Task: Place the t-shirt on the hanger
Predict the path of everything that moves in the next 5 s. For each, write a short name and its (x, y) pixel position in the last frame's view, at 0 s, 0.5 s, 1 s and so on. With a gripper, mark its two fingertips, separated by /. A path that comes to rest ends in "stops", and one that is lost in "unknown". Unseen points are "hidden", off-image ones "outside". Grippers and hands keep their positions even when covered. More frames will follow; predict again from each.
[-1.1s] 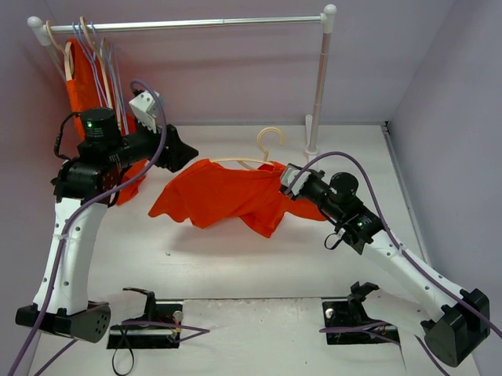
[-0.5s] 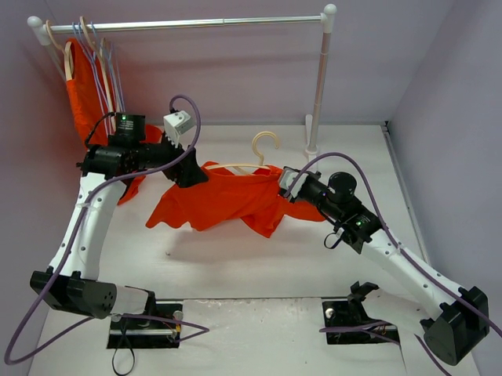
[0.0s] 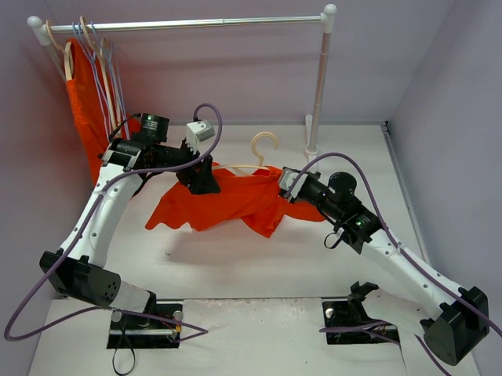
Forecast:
orange t-shirt: (235, 197) (237, 203) (234, 204) (233, 207) (231, 207) (228, 189) (218, 173) (209, 174) (206, 157) (200, 148) (195, 133)
beige plastic hanger: (249, 165) (249, 167) (249, 167) (249, 170) (244, 167) (229, 140) (222, 124) (213, 132) (186, 104) (182, 81) (174, 63)
robot's left gripper: (209, 175)/(220, 190) (215, 179)/(217, 183) (215, 178)/(217, 182) (227, 185)/(229, 189) (226, 184)/(228, 188) (207, 168)/(210, 172) (166, 108)/(172, 110) (191, 155)/(194, 158) (157, 128)/(162, 131) (155, 107)/(159, 110) (155, 86)/(159, 89)
robot's right gripper: (281, 172)/(283, 168) (280, 173)/(282, 169) (279, 172)/(281, 168) (277, 173)/(279, 169) (278, 174)/(282, 166) (285, 172)/(301, 147) (300, 164)/(329, 136) (299, 169)/(328, 142) (301, 169)/(331, 143) (299, 171)/(329, 145) (297, 174)/(326, 147)

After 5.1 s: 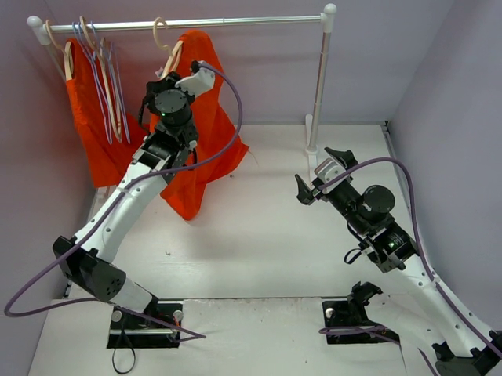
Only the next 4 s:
orange t-shirt: (195, 129) (165, 118) (160, 117) (154, 121) stops
beige plastic hanger: (172, 60) (138, 47) (134, 51) (130, 56) (130, 60) stops
robot's left gripper: (149, 84)/(154, 86) (123, 71)/(127, 73) (118, 75)/(122, 77) (115, 78)/(137, 87) (90, 75)/(129, 81) (129, 197)/(158, 201) (126, 226)/(155, 230) (139, 225)/(166, 229) (143, 226)/(169, 229)
robot's right gripper: (296, 174)/(325, 148) (291, 176)/(318, 149) (289, 180)/(314, 153) (286, 183)/(311, 156) (293, 181)/(322, 156) (320, 184)/(355, 170) (333, 185)/(368, 180) (338, 185)/(373, 183) (339, 186)/(374, 184)

